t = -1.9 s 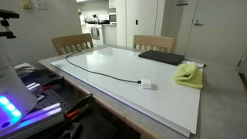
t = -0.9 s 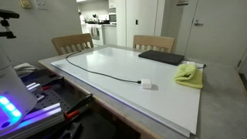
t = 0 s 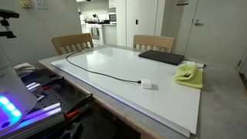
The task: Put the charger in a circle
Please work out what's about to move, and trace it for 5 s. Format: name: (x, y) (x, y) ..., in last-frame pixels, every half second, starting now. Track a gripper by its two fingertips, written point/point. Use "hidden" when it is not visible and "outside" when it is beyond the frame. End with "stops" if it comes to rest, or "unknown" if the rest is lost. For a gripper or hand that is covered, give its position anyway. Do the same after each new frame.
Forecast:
gripper: outside/(90, 1) (105, 9)/(94, 10) (101, 13)/(90, 13) (95, 14)/(85, 15) (86, 20)/(79, 22) (88, 25)/(81, 27) (86, 32)/(78, 31) (84, 37)/(75, 35) (78, 42)/(69, 40) (76, 46)/(68, 45) (78, 49)/(70, 47)

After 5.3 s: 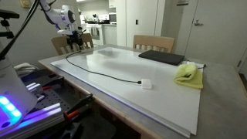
gripper: (80, 50)/(73, 49) (81, 50)/(74, 50) (81, 51)/(75, 52) (81, 52)/(76, 52) (79, 52)/(78, 52) (79, 52)/(79, 52) (82, 45)/(81, 45) (89, 41)/(89, 41) (90, 40)/(90, 40) (91, 42)/(91, 42) (97, 47)/(97, 47)

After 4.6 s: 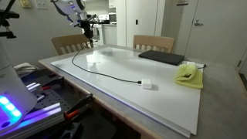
white charger with black cable: (109, 73) (108, 74) (108, 74) (108, 75) (108, 75) (109, 75) (109, 75) (110, 75) (111, 75) (112, 76) (115, 76)
gripper: (92, 42)/(92, 42) (97, 48)/(97, 48) (99, 48)/(99, 48) (98, 48)/(98, 48) (102, 51)/(102, 51) (102, 55)/(102, 55) (102, 55)/(102, 55) (103, 55)/(103, 55) (107, 55)/(107, 55) (111, 58)/(111, 58) (117, 59)/(118, 59)

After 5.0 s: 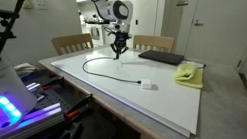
gripper: (117, 59)/(118, 59) (123, 60)/(123, 60) (109, 58)/(114, 60) (104, 53)/(116, 56) (103, 51)/(116, 55) (106, 54)/(120, 55) (118, 57)/(131, 56) (118, 57)/(130, 57) (120, 57)/(131, 58) (128, 61)/(136, 62) (136, 71)/(141, 69)

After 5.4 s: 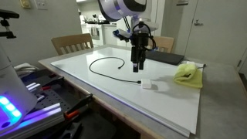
gripper: (136, 72)/(141, 70) (141, 73)/(142, 69) (145, 81)/(144, 76) (147, 83)/(144, 74) (145, 82)/(143, 73) (144, 83)/(142, 74) (144, 87)/(142, 77) (144, 88)/(142, 78) (140, 88)/(141, 81) (141, 88)/(142, 82) (143, 83)/(141, 78)

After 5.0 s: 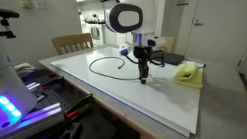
white charger with black cable: (118, 71) (117, 70) (116, 69) (115, 65) (113, 63) (111, 62) (110, 61) (109, 61) (108, 61) (107, 61) (106, 62)
gripper: (143, 83)/(141, 78) (141, 76)/(138, 73) (141, 76)/(138, 73) (142, 67)/(138, 65) (140, 61)/(134, 59) (132, 57)/(126, 56) (130, 55)/(124, 55) (126, 54)/(120, 54) (121, 54)/(116, 55) (118, 54)/(113, 55) (110, 55)/(106, 56)

